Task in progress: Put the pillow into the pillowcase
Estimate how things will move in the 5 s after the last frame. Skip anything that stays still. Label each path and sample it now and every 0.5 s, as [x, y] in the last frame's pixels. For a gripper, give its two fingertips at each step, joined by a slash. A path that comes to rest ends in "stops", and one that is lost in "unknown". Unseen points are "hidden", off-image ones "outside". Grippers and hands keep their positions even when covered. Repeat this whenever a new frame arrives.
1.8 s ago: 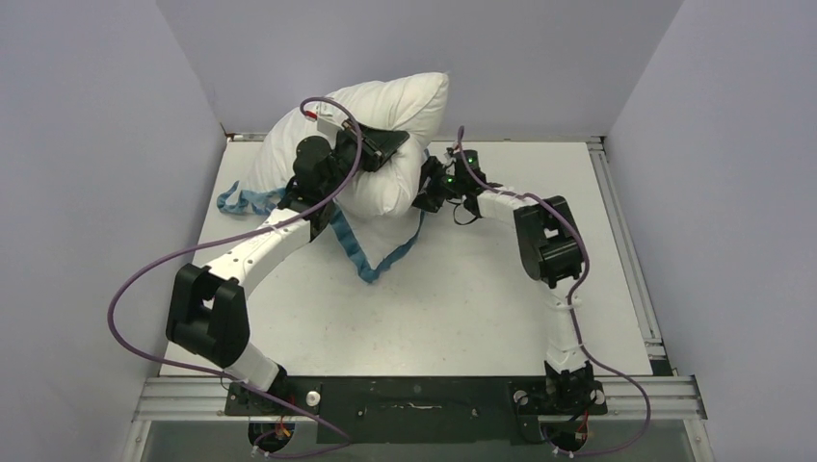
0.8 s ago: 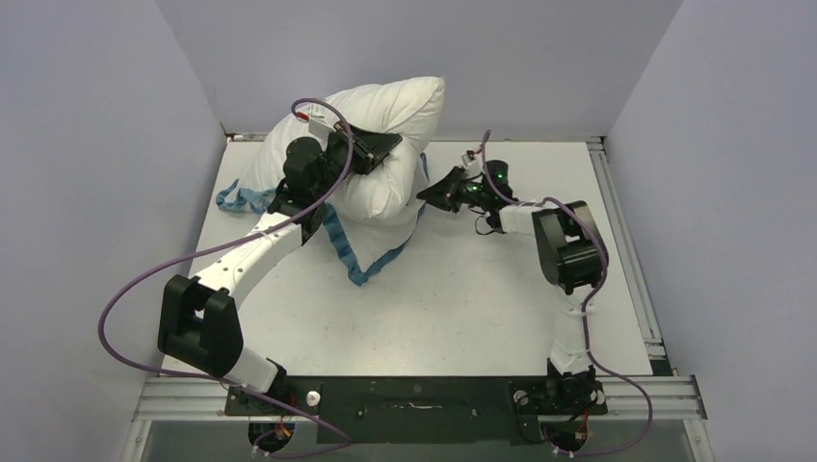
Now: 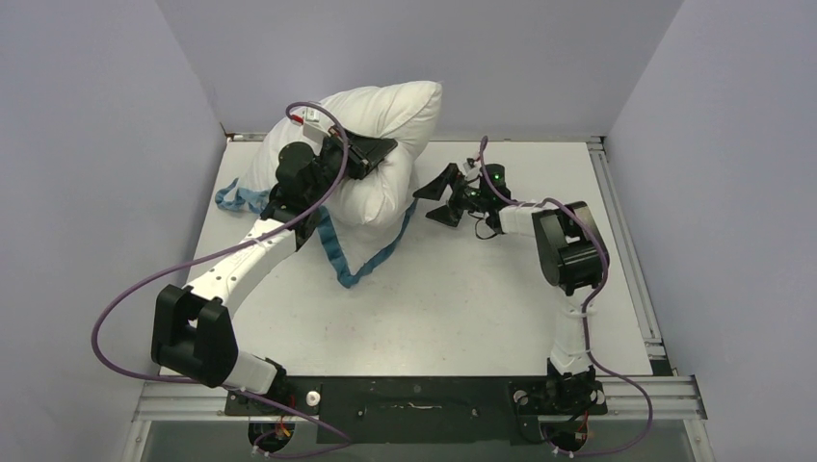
white pillow: [350, 149] [350, 151] [348, 153] [339, 154] [330, 159] [327, 155] [325, 149] [323, 146] [321, 149] stops
white pillowcase with blue trim: [329, 202] [329, 202] [330, 201] [330, 198] [326, 199] [322, 197] [315, 191] stops
robot's left gripper: [393, 142]/[394, 140] [392, 144]/[393, 142] [390, 148]/[391, 146] [391, 152]/[393, 152] [396, 177]/[399, 176] [385, 164]/[388, 162] [374, 146]/[377, 144] [369, 140]/[371, 138] [365, 147]/[367, 145] [359, 148]/[361, 146] [361, 153]/[363, 152]
robot's right gripper: [413, 195]/[425, 214] [391, 192]/[398, 202] [411, 190]/[411, 191] [424, 158]/[424, 159] [426, 174]/[426, 180] [404, 211]/[416, 222] [370, 203]/[384, 215] [361, 184]/[376, 198] [383, 188]/[385, 189] [397, 156]/[397, 157] [391, 170]/[394, 183]

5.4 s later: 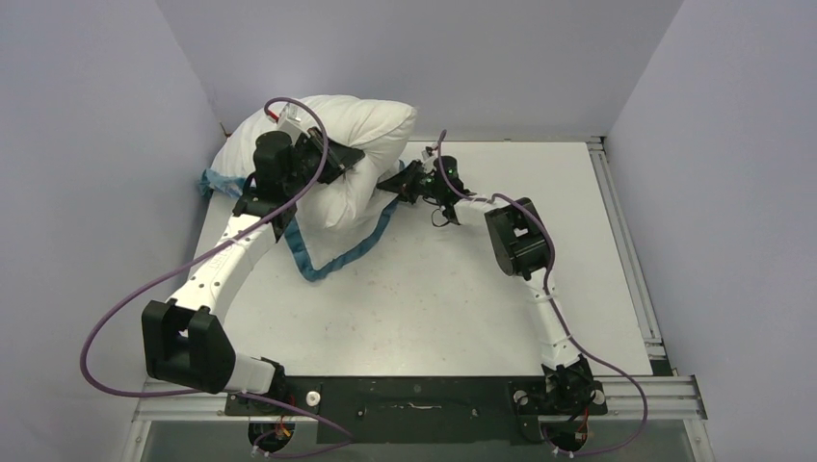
white pillow: [319, 154] [315, 154] [309, 156] [305, 161] [302, 168] [299, 182] [294, 188] [290, 198] [299, 208] [344, 216] [412, 220]
white pillowcase with blue trim: [309, 193] [306, 188] [303, 186] [301, 188] [300, 190] [298, 193] [295, 197] [292, 205] [299, 213] [353, 216] [434, 222]
robot's left gripper: [359, 153]/[361, 151] [352, 151]/[354, 150] [326, 141]/[328, 139] [314, 142]/[317, 141] [314, 155]/[340, 150] [362, 126]/[387, 129] [335, 171]/[338, 170] [334, 190]/[337, 189] [240, 201]/[272, 177] [293, 221]/[315, 202] [406, 177]/[432, 171]
robot's right gripper: [378, 185]/[379, 187] [383, 155]/[383, 156] [379, 151]/[378, 152] [379, 138]/[378, 139] [380, 158]/[379, 159] [377, 166]/[376, 167] [370, 181]/[370, 182] [366, 198]/[365, 200] [376, 111]/[389, 116] [353, 232]/[357, 233] [411, 255]/[435, 256]

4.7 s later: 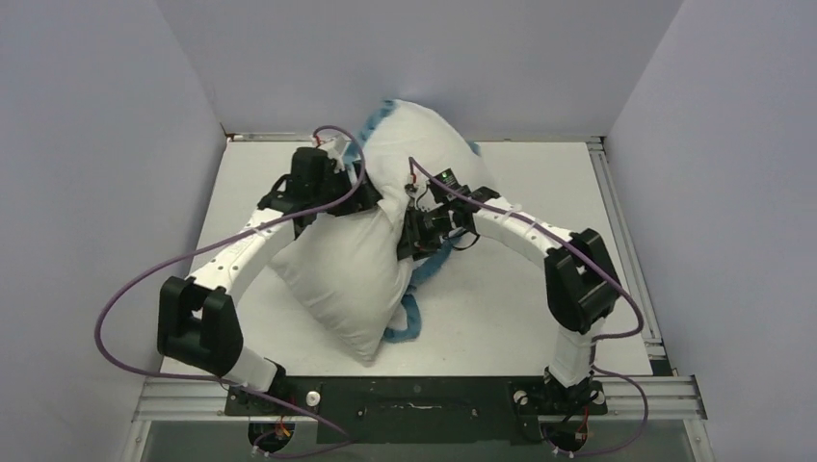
white pillow: [380, 222] [441, 218] [449, 217] [464, 209] [494, 201] [510, 187] [509, 187] [508, 186] [509, 181] stops
white pillowcase with blue trim: [398, 218] [467, 225] [468, 225] [475, 221] [493, 212] [508, 203] [509, 202] stops
robot's left gripper: [360, 207]/[385, 201] [393, 167]/[426, 160] [342, 248]/[363, 225] [387, 227]/[388, 226] [423, 210]/[424, 209] [403, 205]/[419, 188] [311, 251]/[332, 226] [355, 266]/[378, 248] [401, 209]/[410, 198] [404, 220]/[412, 208] [414, 222]/[428, 207]
robot's right gripper: [391, 260]/[398, 261] [439, 234]/[474, 235] [422, 219]/[458, 208] [443, 201]/[446, 200] [420, 197]/[421, 196] [397, 235]/[431, 214] [390, 234]/[418, 211] [413, 201]/[416, 200] [429, 188]/[432, 189] [435, 172]/[437, 173] [435, 172]/[437, 174]

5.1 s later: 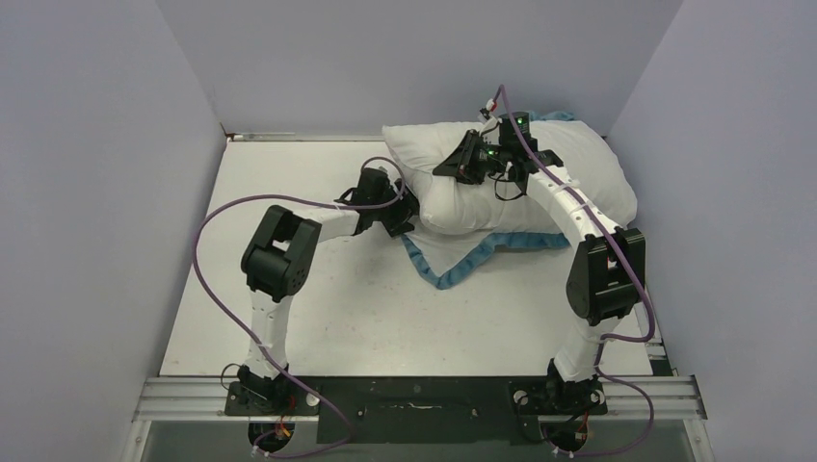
white pillow: [511, 176] [513, 175] [516, 175] [521, 177] [530, 179] [533, 176] [534, 176] [534, 177] [534, 178] [535, 176] [537, 172]
white pillowcase with blue trim: [512, 197] [516, 195] [519, 196] [523, 199] [529, 199] [533, 198] stops
robot's left gripper: [414, 227]/[429, 213] [426, 223]/[430, 220] [438, 211]/[439, 210] [434, 213]/[435, 212] [434, 190]/[434, 190] [423, 226]/[438, 218] [439, 222]/[455, 209] [436, 244]/[437, 243] [419, 253]/[429, 247] [459, 211]/[463, 207] [468, 229]/[479, 218]
robot's right gripper: [435, 172]/[437, 174] [437, 172]/[439, 174] [442, 173]/[444, 175] [449, 173]/[451, 175] [467, 185]/[470, 187] [473, 172]/[475, 173] [473, 166]/[476, 168] [474, 166]/[476, 168] [478, 181]/[480, 183] [482, 172]/[484, 174] [485, 160]/[487, 162]

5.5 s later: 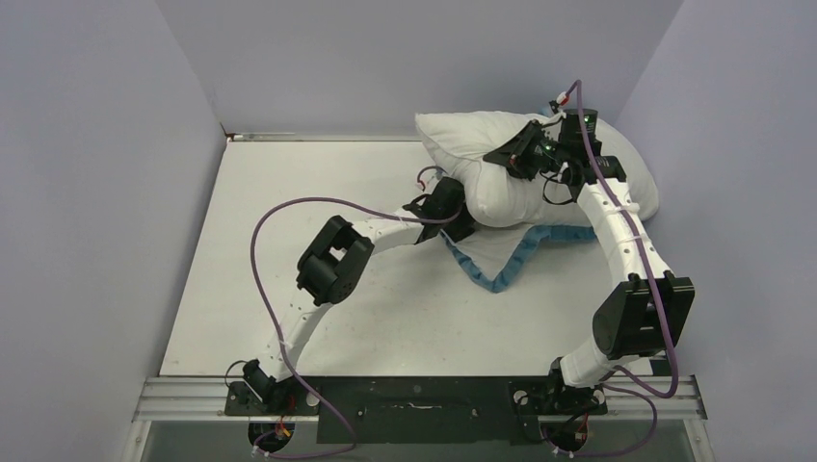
robot's left gripper: [473, 231]/[490, 213] [503, 218]/[504, 216] [482, 189]/[483, 189] [460, 200]/[461, 200] [450, 216]/[466, 204] [462, 223]/[481, 204] [479, 220]/[480, 219] [468, 202]/[468, 201] [458, 220]/[468, 209] [466, 220]/[481, 203] [475, 225]/[476, 224]
robot's right gripper: [486, 158]/[488, 160] [491, 156]/[492, 159] [494, 155]/[495, 158] [497, 159]/[499, 161] [498, 163]/[500, 165] [499, 163]/[501, 165] stops

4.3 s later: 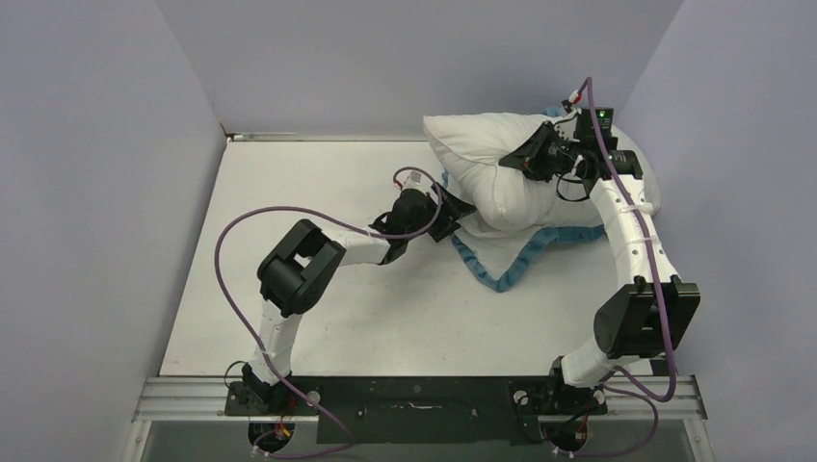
white pillow: [543, 170] [543, 168] [543, 168] [543, 169] [539, 178] [533, 191] [522, 207] [526, 207] [532, 199] [531, 194] [533, 188]
robot's left gripper: [459, 224]/[473, 208] [473, 228]/[475, 226] [469, 195]/[470, 195] [443, 196]/[444, 196] [420, 205]/[441, 214] [339, 209]/[377, 215] [367, 240]/[391, 221] [439, 261]/[458, 239] [451, 233]/[454, 228] [451, 210]/[452, 209] [473, 159]/[474, 159]
robot's right gripper: [502, 162]/[504, 164] [505, 160]/[507, 162] [505, 161]/[507, 164] [507, 160]/[509, 162] [496, 180]/[498, 181] [460, 216]/[463, 216] [453, 195]/[492, 192] [503, 190]/[545, 187] [526, 186]/[567, 188] [519, 173]/[522, 174] [430, 167]/[432, 167]

